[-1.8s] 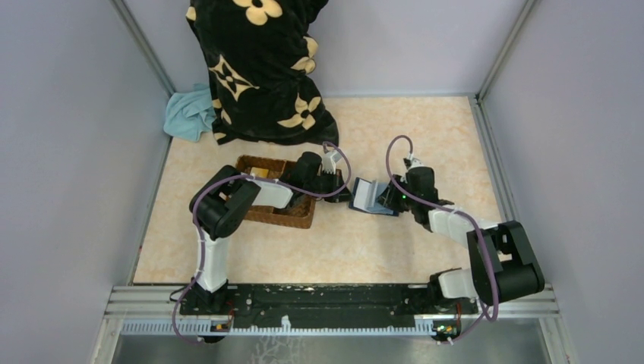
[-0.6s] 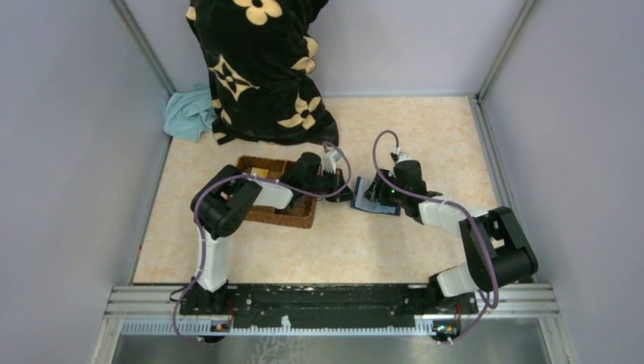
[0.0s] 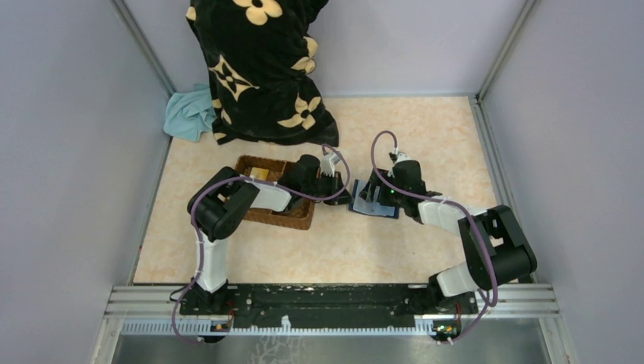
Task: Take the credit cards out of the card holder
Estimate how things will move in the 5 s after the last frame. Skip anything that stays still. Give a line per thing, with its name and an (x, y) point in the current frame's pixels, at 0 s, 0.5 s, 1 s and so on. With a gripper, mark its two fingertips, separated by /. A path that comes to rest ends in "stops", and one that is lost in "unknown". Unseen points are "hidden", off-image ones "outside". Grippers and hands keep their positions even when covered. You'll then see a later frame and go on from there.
robot's right gripper: (360, 194)/(377, 197) (356, 194)/(372, 196) (359, 196)/(375, 197) (365, 196)/(376, 197) (363, 196)/(380, 197) (356, 192)/(374, 192) (358, 196)/(376, 195) (362, 194)/(375, 194) (366, 191)/(379, 192) (372, 191)/(385, 191) (380, 193)/(394, 194)

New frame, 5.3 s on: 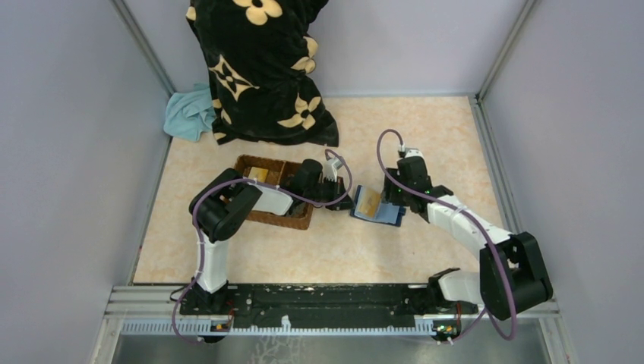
blue card holder: (378, 206) (375, 205) (371, 201) (366, 194) (365, 193) (363, 192) stops
grey card with black stripe: hidden hidden (380, 203) (374, 195) (373, 193) (371, 190) stops
robot's left gripper: (356, 206)/(356, 206) (355, 206)/(356, 206) (350, 199)/(350, 199) (344, 196)/(351, 198) (329, 192)/(345, 195) (319, 190)/(342, 193) (337, 186)/(337, 186) (352, 195)/(352, 195) (344, 199)/(344, 199) (344, 199)/(344, 199) (355, 185)/(362, 185)
robot's right gripper: (384, 195)/(397, 196) (392, 206)/(404, 207) (383, 193)/(393, 194) (375, 200)/(383, 201) (368, 193)/(376, 194) (375, 190)/(380, 191) (376, 190)/(380, 191) (375, 190)/(380, 191) (373, 189)/(378, 190) (372, 188)/(377, 190) (375, 193)/(375, 193)

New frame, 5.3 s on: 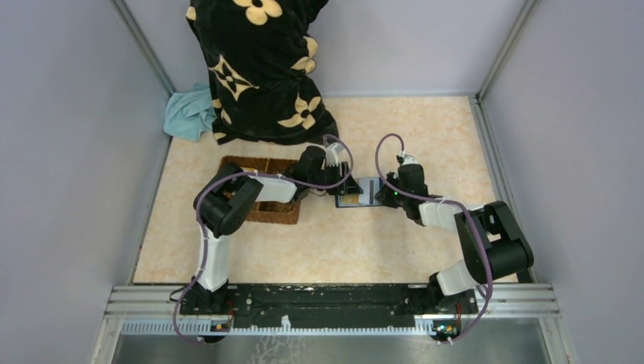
robot's left gripper: (354, 190)/(362, 190) (357, 188)/(369, 189) (359, 193)/(362, 193) (359, 194)/(359, 194) (353, 193)/(353, 193) (351, 189)/(351, 189) (349, 181)/(349, 181) stops
robot's right gripper: (376, 196)/(376, 196) (375, 196)/(375, 196) (373, 195)/(373, 195) (374, 195)/(374, 195) (376, 195)/(376, 195) (376, 195)/(376, 195) (377, 201)/(377, 201) (369, 181)/(376, 181) (366, 181)/(369, 180) stops

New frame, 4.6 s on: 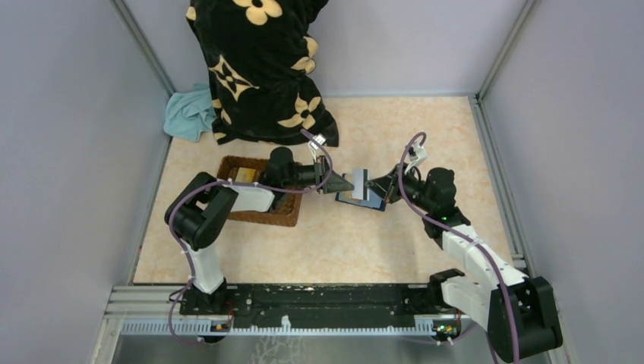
brown wicker basket: (258, 191) (258, 191) (258, 191) (258, 191) (258, 191) (260, 192) (271, 197) (281, 202) stops
grey card with black stripe: (360, 184) (361, 184) (364, 184) (365, 185) (364, 186) (363, 187) (363, 188) (363, 190) (362, 189) (355, 178) (330, 165)
robot's left gripper: (352, 186)/(353, 187) (345, 177)/(349, 180) (315, 165)/(335, 169) (285, 172)/(308, 172) (266, 168)/(293, 166) (264, 177)/(281, 177) (281, 183)/(281, 183) (296, 193)/(296, 193) (301, 190)/(305, 195) (281, 161)/(294, 165) (269, 165)/(295, 162)
robot's right gripper: (367, 182)/(367, 182) (368, 183)/(368, 183) (371, 181)/(371, 181) (372, 183)/(372, 183) (370, 184)/(370, 184) (369, 185)/(369, 185) (369, 186)/(369, 186) (369, 187)/(369, 187) (368, 190)/(368, 190) (363, 175)/(363, 175) (337, 161)/(337, 161)

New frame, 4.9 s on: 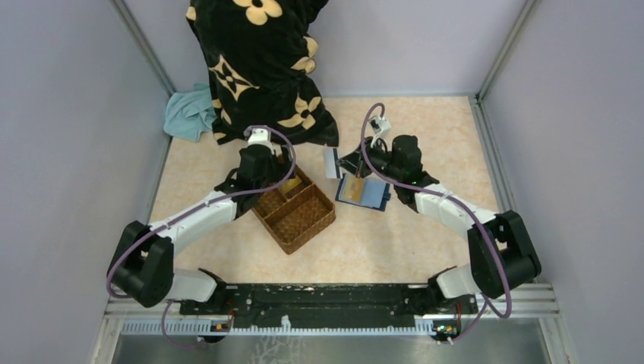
grey card with black stripe: (332, 163) (316, 182) (316, 198) (317, 201) (318, 203) (316, 200) (302, 183) (278, 162) (282, 179) hidden (290, 183)
robot's left gripper: (267, 164)/(294, 162) (276, 161)/(300, 161) (297, 162)/(315, 174) (307, 177)/(317, 190) (313, 192)/(317, 201) (316, 197)/(316, 197) (300, 169)/(300, 169) (272, 153)/(272, 153) (279, 169)/(279, 169) (285, 171)/(286, 170) (274, 173)/(293, 157)
robot's right gripper: (338, 161)/(338, 161) (323, 179)/(323, 179) (320, 194)/(320, 194) (320, 195)/(320, 195) (319, 196)/(319, 196) (319, 197)/(319, 197) (331, 175)/(337, 171) (338, 179)/(345, 176) (338, 182)/(345, 179) (340, 186)/(347, 183) (340, 188)/(347, 185)

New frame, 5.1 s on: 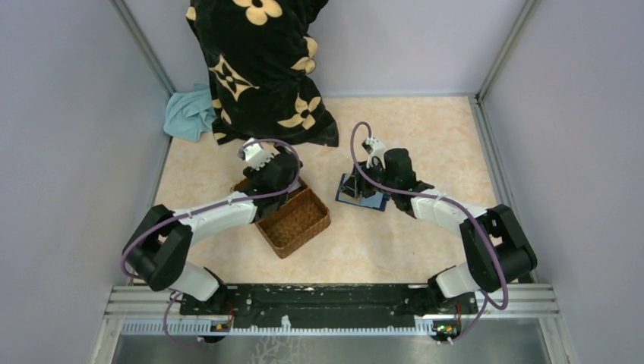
brown wicker basket: (281, 206) (281, 206) (281, 206) (278, 205) (270, 200) (266, 197) stops
grey card with black stripe: (290, 183) (289, 186) hidden hidden (281, 179) (276, 180) (271, 180) hidden hidden hidden hidden
robot's left gripper: (270, 170)/(291, 153) (275, 169)/(285, 163) (318, 181)/(320, 181) (302, 195)/(313, 195) (284, 198)/(304, 195) (274, 190)/(297, 185) (265, 194)/(288, 188) (308, 165)/(330, 163) (339, 163)/(359, 163) (347, 169)/(364, 169) (341, 180)/(360, 179)
robot's right gripper: (340, 188)/(347, 185) (348, 186)/(348, 186) (352, 193)/(352, 193) (351, 193)/(351, 193) (349, 196)/(349, 196) (349, 197)/(349, 197) (348, 196)/(348, 196) (357, 197)/(357, 197) (366, 195)/(366, 195) stops

